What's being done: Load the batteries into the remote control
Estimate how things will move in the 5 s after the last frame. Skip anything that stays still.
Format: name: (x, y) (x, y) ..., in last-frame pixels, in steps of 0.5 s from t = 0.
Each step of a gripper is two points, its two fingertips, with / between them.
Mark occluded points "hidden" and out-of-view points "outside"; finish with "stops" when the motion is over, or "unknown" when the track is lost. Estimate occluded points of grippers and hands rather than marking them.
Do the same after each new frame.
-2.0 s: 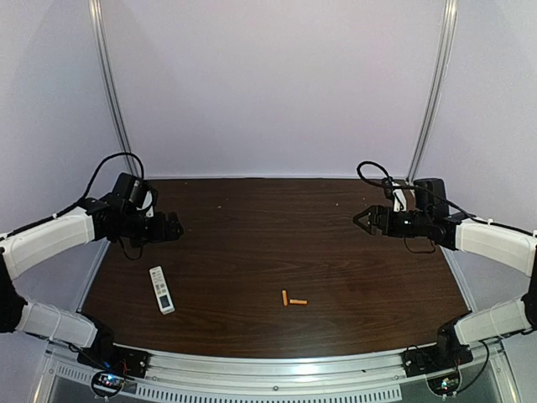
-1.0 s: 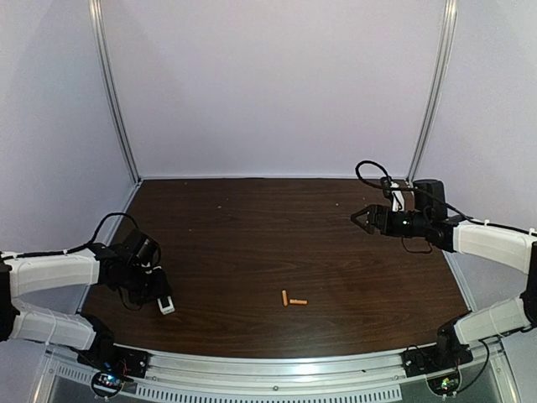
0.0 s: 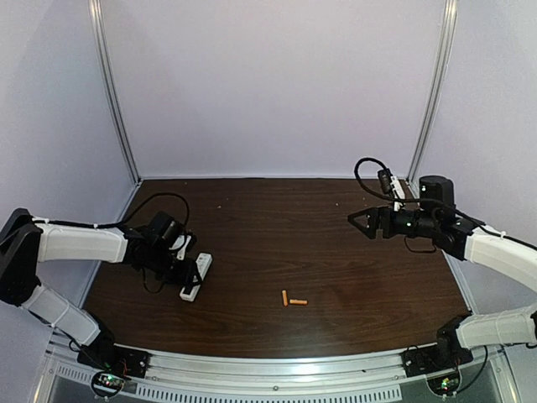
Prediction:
white remote control: (196, 277) (235, 258) (266, 263) (277, 266) stops
left gripper: (201, 282)/(189, 276) (236, 265)/(225, 259) (264, 271)/(257, 261) (277, 275)/(268, 262) (233, 212)/(236, 207) (207, 214)/(208, 211) (204, 214)/(205, 211) (204, 212)/(205, 209) (203, 214)/(204, 211) (204, 213)/(205, 210) (205, 209)/(205, 206)
right gripper: (347, 220)/(349, 216) (343, 227)/(344, 223) (341, 228)/(343, 224) (341, 223)/(342, 219) (308, 234)/(308, 230) (284, 271)/(280, 262) (275, 276)/(270, 263) (270, 279)/(267, 264) (269, 270)/(265, 259) (271, 275)/(268, 262) (270, 268)/(271, 257)

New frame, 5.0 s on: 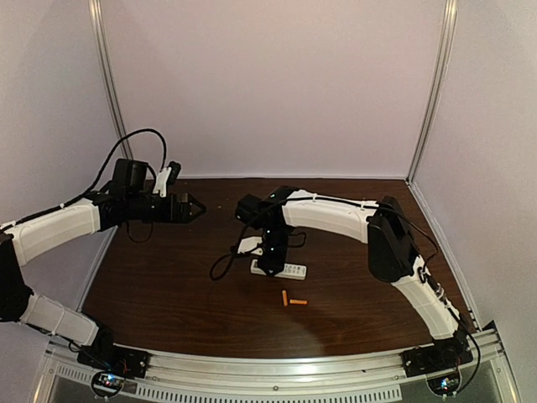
white remote control: (279, 269) (270, 168) (255, 151) (255, 144) (256, 141) (259, 148) (254, 150) (252, 171) (268, 190) (276, 199) (281, 202)
white battery cover: hidden hidden hidden (253, 164) (250, 165) (253, 171) (245, 169) (241, 185) (256, 200) (263, 207) (267, 209)
left gripper: (206, 211)/(206, 207) (194, 188)/(186, 177) (220, 194)/(218, 172) (246, 192)/(247, 171) (264, 186)/(264, 169) (267, 182)/(265, 170) (257, 182)/(250, 168) (250, 200)/(243, 186) (262, 217)/(255, 202) (268, 224)/(260, 209) (271, 226)/(263, 211)
right gripper: (270, 275)/(271, 263) (260, 168)/(268, 159) (249, 145)/(256, 139) (251, 135)/(258, 130) (252, 135)/(260, 128) (259, 141)/(267, 123) (302, 126)/(304, 120) (302, 161)/(303, 157) (296, 181)/(298, 175) (291, 191)/(294, 185) (288, 196)/(292, 190)

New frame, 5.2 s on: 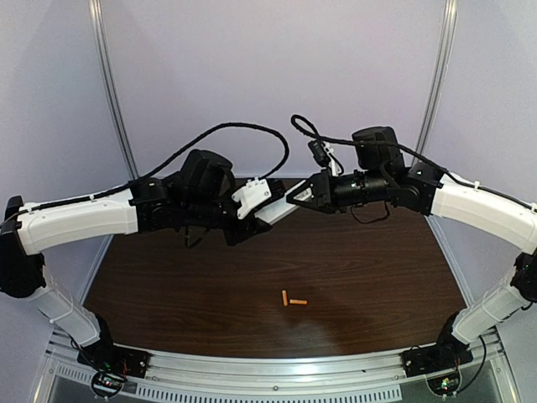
white remote control: (283, 203) (291, 205) (299, 202) (296, 194) (294, 194) (292, 194) (293, 194) (294, 197) (295, 197) (301, 195) (310, 193)
white battery cover: (268, 211) (275, 213) (282, 209) (276, 199) (274, 199) (272, 199) (269, 199) (267, 200) (267, 201) (269, 200) (270, 198)
left gripper: (272, 227)/(264, 212) (267, 219)/(259, 206) (259, 204)/(253, 196) (268, 207)/(263, 200) (275, 205)/(270, 200) (277, 202)/(274, 199) (275, 200)/(273, 199) (272, 199)/(271, 198) stops
right gripper: (286, 199)/(290, 192) (299, 199)/(302, 195) (308, 198)/(311, 194) (305, 190)/(308, 188) (303, 190)/(305, 188) (302, 190)/(304, 189) (303, 191)/(305, 189) (305, 193)/(308, 191) (307, 193)/(310, 191) (311, 190)/(314, 189) (319, 189)/(322, 187)

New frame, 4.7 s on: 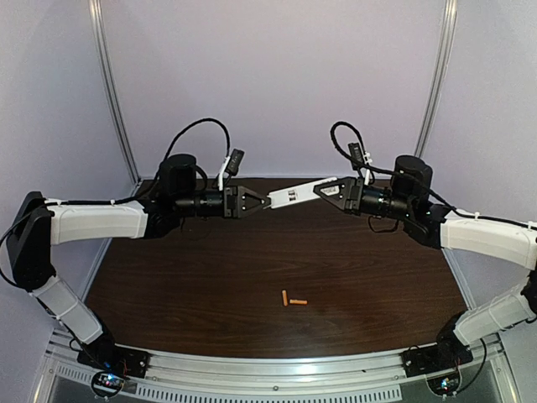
white remote control: (303, 193) (314, 193) (328, 198) (338, 205) (341, 211) (343, 214) (347, 218) (351, 229) (355, 237) (364, 236) (371, 236)
white battery cover: (270, 200) (270, 197) (263, 211) (239, 236) hidden hidden hidden hidden (237, 278) stops
left gripper: (271, 201)/(269, 200) (267, 199)/(265, 198) (258, 214)/(256, 212) (239, 241)/(237, 237) (237, 273)/(232, 268) (247, 288)/(231, 290) (260, 288)/(241, 292) (273, 288)/(261, 288) (278, 296)/(267, 291) (290, 295)/(281, 288) (302, 296)/(296, 288)
right gripper: (313, 189)/(315, 187) (322, 189)/(325, 187) (336, 193)/(338, 192) (345, 201)/(347, 199) (347, 207)/(350, 205) (350, 209)/(352, 207) (354, 213)/(357, 211) (359, 224)/(362, 222) (363, 232)/(365, 230) (371, 232)/(374, 230) (378, 231)/(381, 230)

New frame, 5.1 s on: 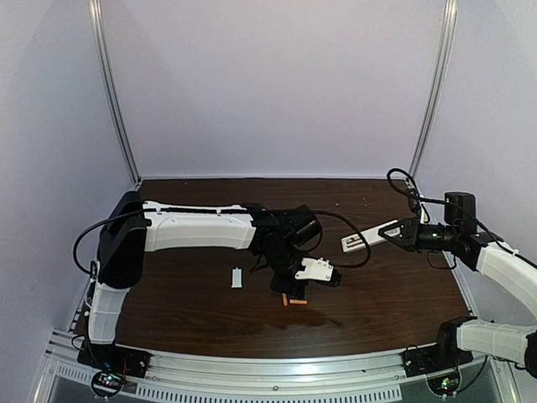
white remote control: (371, 236) (371, 236) (372, 236) (372, 237) (371, 238) (363, 238) (328, 250) (314, 243) stops
orange battery: (299, 301) (299, 301) (299, 301) hidden hidden hidden (310, 239) (309, 239) (305, 245) (301, 247) (300, 249)
left gripper: (302, 298)/(296, 290) (301, 302)/(297, 293) (301, 304)/(298, 296) (300, 305)/(299, 299) (311, 297)/(308, 292) (322, 263)/(320, 258) (316, 241)/(315, 236) (316, 241)/(314, 235) (314, 246)/(312, 241) (310, 245)/(309, 240) (308, 247)/(306, 242)
right gripper: (378, 232)/(381, 230) (378, 232)/(381, 230) (379, 233)/(382, 230) (379, 233)/(382, 231) (379, 233)/(381, 231) (371, 233)/(373, 230) (336, 244)/(338, 240) (321, 237)/(325, 233) stops

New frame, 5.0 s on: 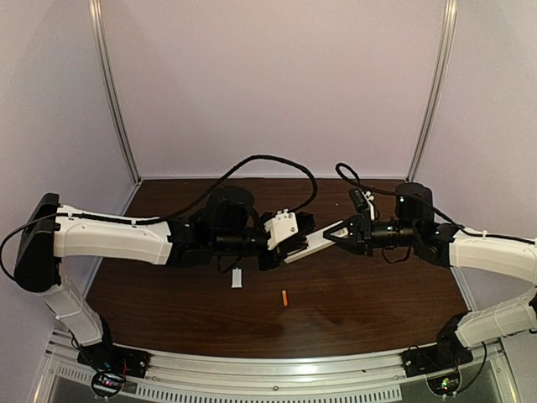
white remote control: (315, 242) (316, 242) (317, 244) (318, 244) (318, 242) (319, 240) (318, 242) (317, 247) (316, 252) (320, 259) (317, 263)
orange battery: (300, 249) (300, 250) (300, 251) hidden hidden hidden hidden hidden (301, 259) (304, 268) (303, 271)
left gripper: (308, 247)/(306, 242) (308, 248)/(306, 242) (310, 249)/(308, 244) (310, 248)/(309, 244) (310, 246)/(308, 241) (309, 244)/(307, 239) (306, 245)/(304, 242) (300, 250)/(298, 247) (294, 255)/(292, 252) (296, 264)/(293, 262) (303, 272)/(300, 269)
right gripper: (323, 235)/(326, 232) (324, 236)/(327, 233) (325, 237)/(328, 234) (325, 237)/(328, 234) (325, 236)/(328, 232) (325, 234)/(329, 231) (325, 236)/(329, 232) (325, 240)/(328, 237) (324, 245)/(327, 241) (325, 251)/(329, 247) (323, 255)/(326, 250)

